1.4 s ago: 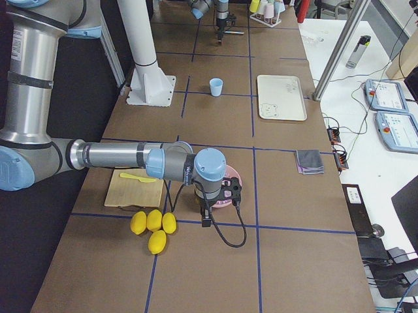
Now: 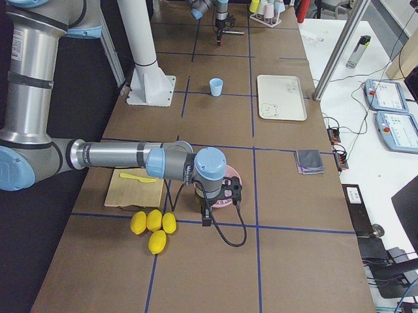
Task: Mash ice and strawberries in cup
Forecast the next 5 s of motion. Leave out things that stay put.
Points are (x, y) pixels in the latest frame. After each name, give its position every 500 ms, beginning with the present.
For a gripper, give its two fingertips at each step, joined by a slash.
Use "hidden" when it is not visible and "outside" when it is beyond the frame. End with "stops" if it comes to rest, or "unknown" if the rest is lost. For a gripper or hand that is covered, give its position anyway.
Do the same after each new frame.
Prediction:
red strawberry: (219, 44) (219, 48) (218, 53) (218, 58) hidden hidden hidden hidden hidden hidden hidden
robot's left gripper: (220, 43)/(219, 45) (223, 41)/(222, 43) (228, 43)/(228, 45) (219, 57)/(219, 59) (216, 70)/(217, 73) (216, 76)/(217, 78) (216, 73)/(217, 80) (219, 66)/(220, 74) (236, 45)/(235, 52) (243, 24)/(242, 32) (244, 15)/(242, 22)

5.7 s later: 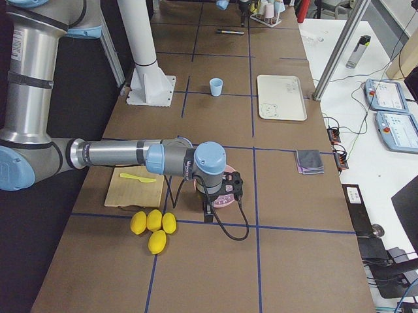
steel muddler with black tip: (231, 32) (231, 32) (231, 32) (231, 32) (231, 32) (231, 32) (231, 32) (233, 31) (238, 30) (244, 28) (242, 37)
robot's left gripper: (243, 22)/(242, 28) (242, 25)/(242, 31) (240, 29)/(240, 35) (239, 31)/(238, 37) (238, 31)/(237, 37) (237, 31)/(236, 36) (237, 32)/(236, 36) (238, 34)/(238, 36) (245, 31)/(244, 32) (253, 27)/(251, 28) (253, 34)/(250, 34)

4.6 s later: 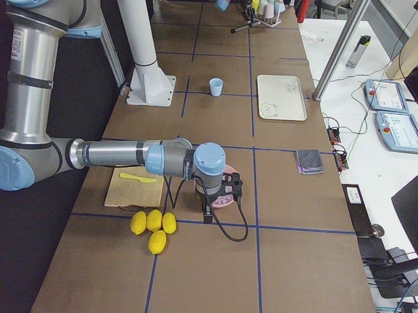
steel muddler with black tip: (245, 27) (241, 39) (236, 49) (230, 55) (223, 60) (219, 65) (220, 69) (223, 69) (227, 67) (231, 64) (229, 62)
robot's left gripper: (253, 27)/(252, 28) (252, 38)/(250, 38) (243, 45)/(239, 45) (228, 53)/(224, 52) (224, 58)/(219, 58) (226, 62)/(221, 62) (227, 66)/(222, 66) (227, 67)/(223, 67) (233, 60)/(229, 60) (239, 58)/(235, 59) (240, 59)/(237, 61)

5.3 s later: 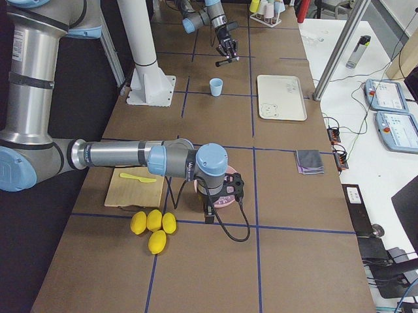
steel muddler with black tip: (227, 61) (228, 46) (230, 31) (230, 19) (229, 19) (228, 19) (228, 21) (227, 25) stops
robot's left gripper: (236, 60)/(232, 62) (232, 51)/(228, 53) (236, 35)/(233, 37) (238, 20)/(237, 22) (237, 22)/(236, 24) (234, 20)/(234, 23) (234, 23)/(234, 25) (234, 25)/(234, 27) (235, 22)/(234, 29) (236, 16)/(235, 22) outside/(235, 4)

